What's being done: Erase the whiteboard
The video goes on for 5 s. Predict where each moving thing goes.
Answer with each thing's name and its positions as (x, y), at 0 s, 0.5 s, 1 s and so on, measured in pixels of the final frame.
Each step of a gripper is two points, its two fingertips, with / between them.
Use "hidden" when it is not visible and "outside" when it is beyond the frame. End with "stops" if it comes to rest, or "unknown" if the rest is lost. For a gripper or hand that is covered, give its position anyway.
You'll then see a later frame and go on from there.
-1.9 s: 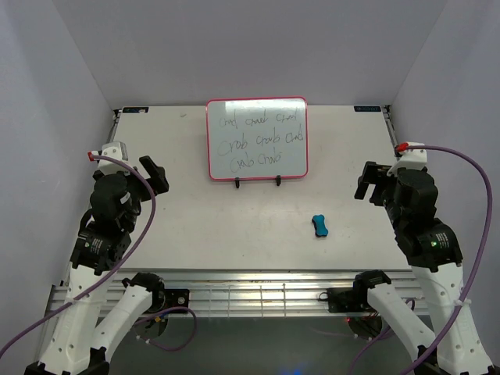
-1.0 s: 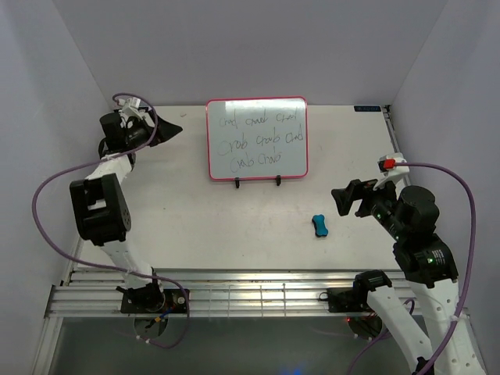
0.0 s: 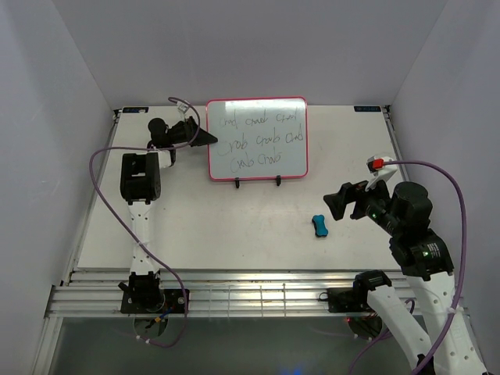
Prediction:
pink-framed whiteboard: (257, 139) (257, 139) (257, 139) (257, 139) (257, 134) (259, 121) (253, 140) (225, 170) (234, 202) (239, 211) (240, 211)
robot's left gripper: (218, 140)/(217, 139) (220, 134)/(220, 134) (225, 136)/(225, 135) (225, 135)/(225, 135) (225, 133)/(225, 133) (226, 118)/(226, 118) (216, 134)/(217, 134) (199, 171)/(199, 171) (209, 206)/(209, 206) stops
robot's right gripper: (325, 195)/(350, 186) (322, 196)/(348, 187) (321, 197)/(347, 188) (321, 197)/(347, 188) (326, 196)/(351, 193) (323, 199)/(347, 201) (322, 200)/(347, 200) (322, 203)/(346, 203) (314, 222)/(331, 221) (314, 227)/(328, 225) (316, 227)/(324, 226)

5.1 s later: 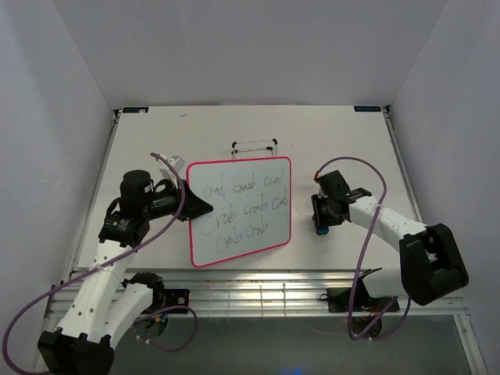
blue bone-shaped eraser: (321, 223) (252, 196) (226, 195) (227, 196) (201, 189) (273, 182) (232, 196) (289, 198) (280, 180) (287, 181) (283, 171)
robot's right gripper: (316, 225)/(324, 224) (257, 199)/(263, 195) (208, 195)/(214, 188) (258, 195)/(265, 191) (196, 193)/(202, 186) (270, 184)/(277, 181) (224, 198)/(230, 193) (288, 200)/(294, 199) (268, 181)/(274, 178) (279, 184)/(285, 182) (283, 172)/(289, 170)

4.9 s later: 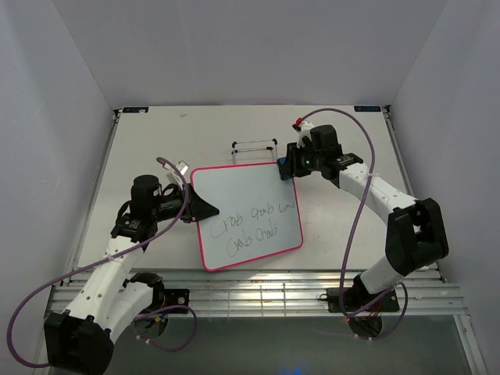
blue bone-shaped eraser: (285, 169) (264, 190) (247, 214) (247, 214) (208, 229) (243, 217) (240, 219) (275, 201) (290, 210) (299, 211) (277, 208)
robot's right gripper: (280, 171)/(287, 169) (260, 193)/(266, 190) (227, 223)/(233, 219) (258, 211)/(265, 209) (200, 232)/(207, 227) (245, 218)/(253, 214) (241, 220)/(248, 216) (272, 204)/(279, 201) (282, 214)/(288, 212) (299, 213)/(305, 212) (272, 203)/(278, 201)

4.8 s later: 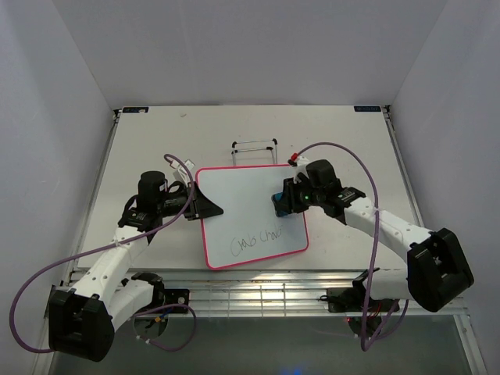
blue bone-shaped eraser: (280, 204) (271, 216) (251, 233) (266, 231) (248, 239) (239, 242) (246, 238) (233, 239) (244, 242) (230, 252) (221, 246)
robot's right gripper: (276, 207)/(282, 205) (300, 204)/(306, 204) (250, 236)/(254, 231) (250, 234)/(256, 230) (262, 234)/(268, 230) (221, 251)/(228, 246) (265, 237)/(272, 233) (213, 249)/(220, 243) (258, 242)/(266, 237) (219, 266)/(225, 258) (255, 231)/(263, 227)

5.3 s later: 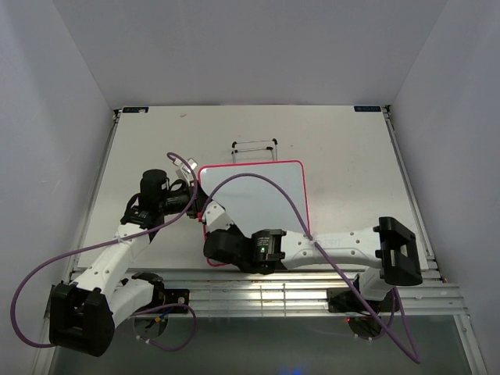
blue bone-shaped eraser: (220, 238) (240, 238) (253, 223) (234, 231) (253, 233) (227, 238) (237, 238) (242, 236) (234, 237) (270, 231) (324, 216)
robot's right gripper: (223, 242)/(230, 236) (254, 234)/(262, 230) (249, 223)/(256, 220) (229, 230)/(237, 227) (252, 234)/(260, 232) (220, 239)/(228, 236) (232, 240)/(240, 237) (245, 234)/(253, 231) (224, 239)/(232, 235) (280, 223)/(288, 223) (332, 204)/(340, 206)

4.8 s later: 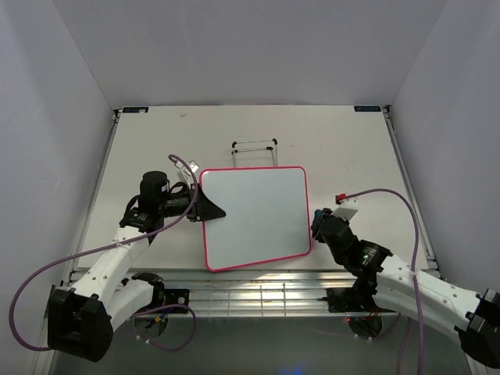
pink-framed whiteboard: (255, 218) (251, 184) (247, 157) (257, 127) (263, 119) (258, 128) (256, 133) (254, 134) (252, 138) (250, 140) (250, 142)
blue bone-shaped eraser: (320, 221) (334, 207) (337, 211) stops
robot's left gripper: (225, 213)/(225, 213) (222, 192)/(222, 192) (219, 157)/(220, 157) (227, 129)/(228, 129) (231, 119)/(231, 119) (221, 122)/(221, 123) (223, 131)/(223, 131) (221, 129)/(221, 129) (219, 138)/(219, 138) stops
robot's right gripper: (315, 220)/(323, 222) (336, 200)/(343, 202) (331, 206)/(343, 207) (333, 198)/(348, 200) (331, 193)/(354, 194) (325, 198)/(349, 198) (323, 198)/(348, 198) stops

